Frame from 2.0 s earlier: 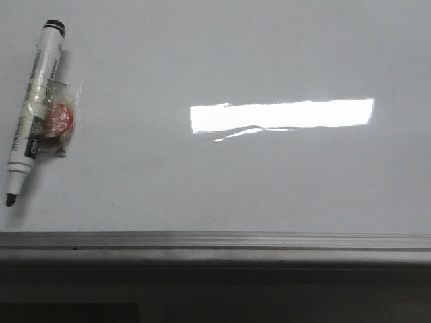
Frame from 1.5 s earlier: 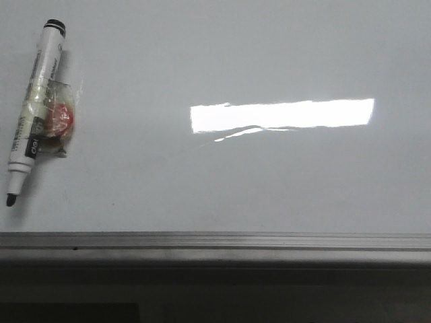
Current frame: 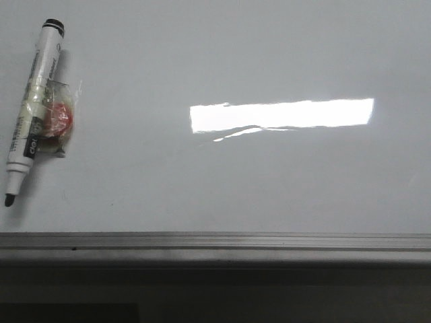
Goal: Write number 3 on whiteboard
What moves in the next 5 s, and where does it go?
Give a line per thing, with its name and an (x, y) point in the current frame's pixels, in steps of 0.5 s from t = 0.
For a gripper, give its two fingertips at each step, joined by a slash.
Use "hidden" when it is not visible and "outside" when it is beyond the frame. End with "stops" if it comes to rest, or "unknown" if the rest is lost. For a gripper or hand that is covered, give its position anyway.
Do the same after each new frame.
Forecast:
white marker with taped red magnet: (38, 112) (38, 112) (38, 112) (63, 113) (73, 116) (98, 84) (113, 77) (110, 90) (125, 82) (158, 59) (181, 13)
left gripper: outside outside (26, 129)/(5, 131) (61, 162)/(42, 155) (57, 175)/(46, 156) (81, 148)/(68, 121) (93, 143)/(80, 111) (93, 152)/(78, 116) outside outside outside
right gripper: outside outside outside outside outside (377, 19)/(421, 17) (211, 27)/(267, 30) (92, 47)/(149, 47) (109, 43)/(156, 39) (148, 18)/(185, 17) outside

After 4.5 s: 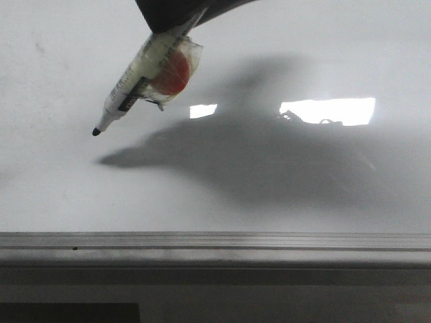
white marker with taped red magnet: (158, 59) (181, 13) (215, 5) (236, 32) (215, 121) (131, 69) (90, 61) (90, 61) (57, 91) (52, 109) (55, 115)
left gripper: outside outside outside outside outside (31, 122)/(8, 73) (94, 140)/(61, 91) (98, 140)/(74, 109) (78, 152)/(58, 149) (76, 158)/(55, 167) (84, 146)/(45, 162)
right gripper: (148, 18)/(185, 17) outside outside (246, 0)/(271, 0) (207, 77)/(244, 71) (119, 16)/(160, 13) (79, 5)/(125, 3) (79, 5)/(125, 3) outside outside outside

